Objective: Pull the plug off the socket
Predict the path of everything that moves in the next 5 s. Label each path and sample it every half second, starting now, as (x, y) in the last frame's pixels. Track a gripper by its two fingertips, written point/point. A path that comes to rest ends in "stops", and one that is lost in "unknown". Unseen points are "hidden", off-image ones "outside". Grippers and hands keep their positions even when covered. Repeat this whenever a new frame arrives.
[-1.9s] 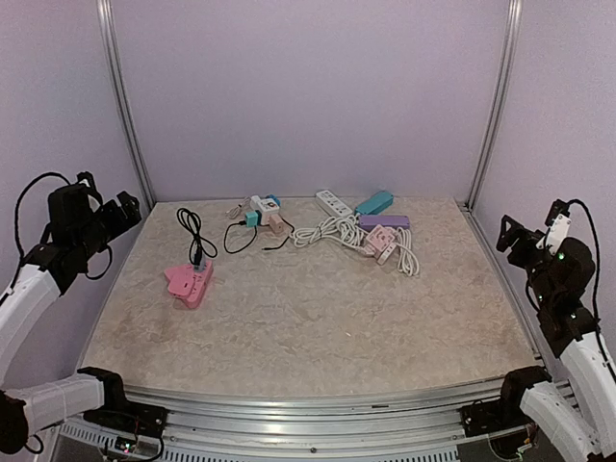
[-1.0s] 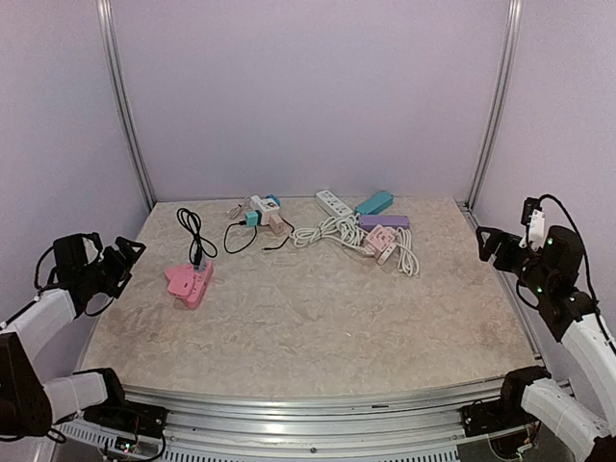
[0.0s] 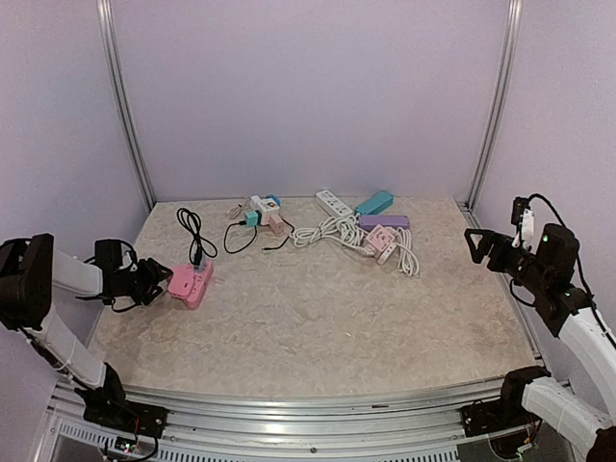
pink triangular power socket: (192, 283) (192, 283) (198, 283) (205, 283) (239, 289) (256, 290) (269, 289) stops
pink square plug adapter: (181, 283) (181, 283) (188, 283) (195, 283) (238, 292) (259, 294) (274, 294) stops
light blue charger plug: (199, 264) (199, 264) (206, 262) (214, 261) (255, 271) (273, 271) (285, 268) stops
bundled black cable: (196, 235) (196, 235) (208, 235) (219, 235) (274, 248) (297, 250) (311, 248) (315, 244) stops
robot's left gripper: (161, 288)/(171, 271) (165, 283)/(173, 268) (169, 278)/(176, 265) (180, 273)/(185, 264) (215, 271)/(221, 265) (240, 278)/(249, 273) (245, 275)/(254, 270) stops
robot's right gripper: (467, 231)/(494, 238) (466, 232)/(492, 238) (465, 232)/(491, 238) (464, 231)/(489, 237) (428, 240)/(451, 246) (343, 268)/(373, 273) (281, 287)/(316, 284) (268, 298)/(304, 292) (261, 297)/(299, 288) (265, 295)/(305, 285) (276, 292)/(317, 283)

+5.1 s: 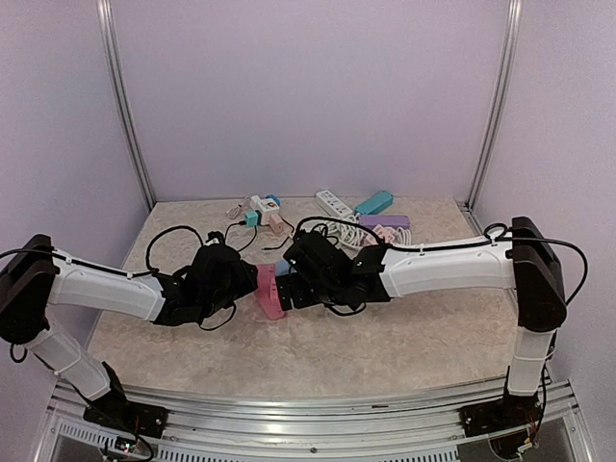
robot's right gripper: (280, 291)/(321, 282) (291, 282)/(333, 275) (257, 287)/(299, 277) (259, 293)/(300, 280) (279, 297)/(319, 285) (300, 296)/(341, 289) (303, 277)/(343, 274) (281, 282)/(317, 279) (267, 278)/(305, 273) (263, 297)/(303, 285) (270, 298)/(310, 285)

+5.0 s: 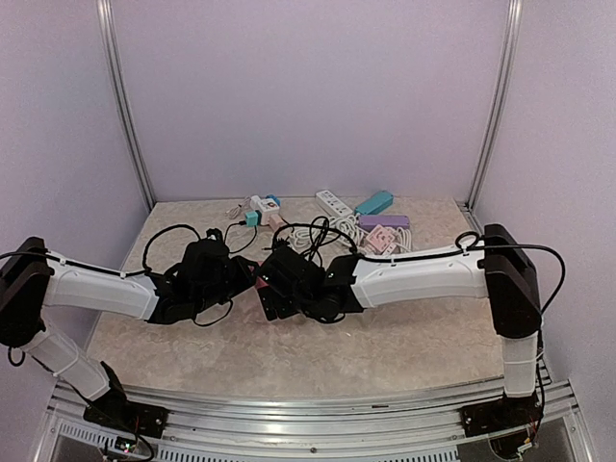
pink triangular power socket: (271, 286) (273, 286) (275, 285) (272, 271) (270, 261) (269, 261) (269, 263) stops
pink square plug adapter: (278, 292) (284, 292) (289, 294) (289, 282) (288, 274) (288, 273) (287, 274) (287, 275) stops
light blue charger plug: (285, 264) (287, 263) (289, 263) (288, 247) (289, 237) (289, 237) (288, 239) (288, 240) stops
bundled black cable: (317, 241) (317, 241) (315, 242) (310, 223) (308, 210) (307, 210) (308, 213) (308, 216) (315, 216) (319, 221) (317, 226)
robot's left gripper: (247, 271)/(256, 265) (247, 271)/(255, 266) (247, 270)/(255, 264) (241, 253)/(247, 246) (242, 249)/(247, 243) (241, 248)/(246, 241) (241, 250)/(246, 244) (241, 252)/(247, 246) (242, 250)/(248, 244) stops
robot's right gripper: (269, 298)/(309, 284) (288, 292)/(329, 282) (291, 284)/(322, 287) (287, 280)/(314, 287) (280, 276)/(304, 282) (279, 271)/(297, 277) (283, 268)/(298, 273) (283, 269)/(296, 274) (280, 272)/(292, 277) (281, 274)/(290, 278) (280, 276)/(286, 280)

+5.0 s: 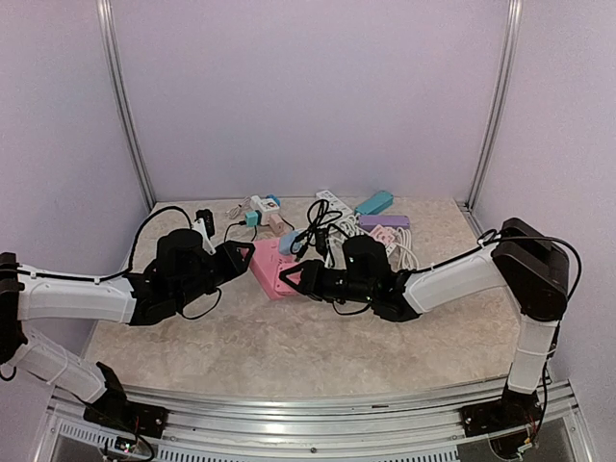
bundled black cable: (317, 226) (317, 226) (320, 227) (321, 228) (321, 228) (323, 233) (323, 233) (320, 231) (322, 234) (324, 238) (327, 240)

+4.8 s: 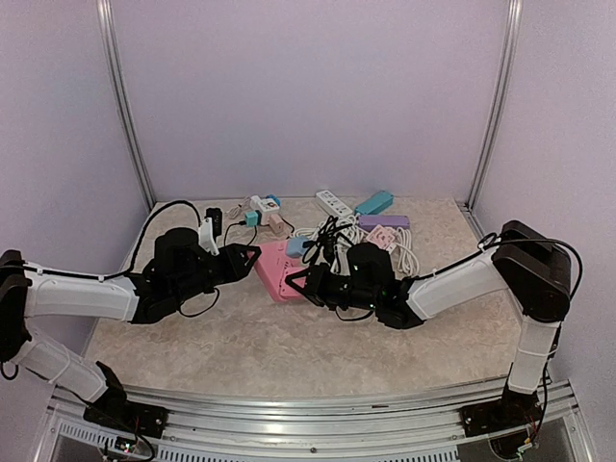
pink triangular power socket: (279, 268) (281, 268) (281, 268) (278, 269) (276, 269) (277, 269) (268, 273) (262, 276) (246, 252) (228, 232) (222, 241)
pink square plug adapter: (294, 282) (295, 282) (295, 282) (295, 282) (295, 282) (296, 282) (305, 279) (310, 278) (322, 283) (320, 301) (304, 327)
light blue charger plug: (297, 247) (299, 246) (299, 246) (295, 246) (295, 246) (295, 247) (285, 251) (278, 254) (265, 231) (251, 213) (246, 223)
bundled black cable: (326, 240) (329, 241) (329, 241) (320, 233) (318, 230) (321, 233) (312, 237) (306, 239) (290, 214) (275, 199) (271, 214)
robot's left gripper: (249, 252)/(258, 250) (251, 251)/(260, 249) (252, 251)/(260, 250) (248, 255)/(255, 251) (247, 256)/(254, 251) (248, 254)/(256, 251) (248, 254)/(256, 251) (234, 263)/(242, 258) (225, 250)/(233, 245) (202, 202)/(209, 198) (199, 220)/(206, 218)
robot's right gripper: (288, 279)/(292, 282) (290, 279)/(294, 282) (291, 279)/(295, 282) (291, 279)/(294, 282) (290, 279)/(294, 282) (291, 278)/(295, 282) (292, 279)/(295, 282) (303, 275)/(307, 278) (319, 276)/(323, 279) (321, 301)/(326, 302) (294, 328)/(298, 327)

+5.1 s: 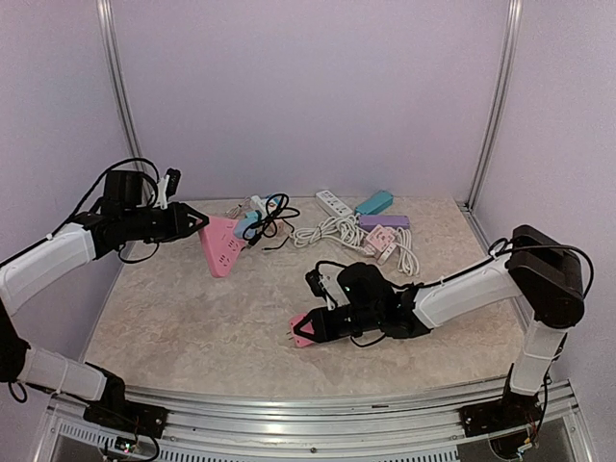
pink triangular power socket: (222, 244) (223, 243) (226, 244) (240, 254) (255, 262) (266, 266) (268, 268) (272, 270) (275, 271) (276, 272) (290, 281)
pink square plug adapter: (303, 330) (304, 340) (305, 346) stops
light blue charger plug: (246, 226) (247, 225) (250, 226) (263, 234) (277, 241) (286, 244) (288, 246) (291, 248) (293, 249) (294, 249) (308, 259)
bundled black cable: (270, 217) (271, 215) (274, 216) (290, 223) (306, 228) (316, 227) (319, 225) (321, 223) (324, 222) (324, 222) (335, 233)
robot's left gripper: (199, 222)/(206, 220) (200, 221)/(207, 218) (200, 222)/(207, 219) (208, 227)/(215, 224) (234, 243)/(242, 239) (241, 248)/(249, 243) (242, 250)/(251, 246) (249, 255)/(258, 251) (249, 255)/(259, 251) (251, 256)/(261, 252) (249, 257)/(279, 246)
robot's right gripper: (295, 332)/(299, 331) (296, 340)/(304, 339) (296, 336)/(321, 331) (306, 291)/(340, 286) (296, 261)/(322, 260) (293, 261)/(315, 267) (293, 254)/(311, 262) (290, 246)/(306, 254) (292, 248)/(303, 253) (294, 248)/(302, 252) (307, 258)/(316, 262)

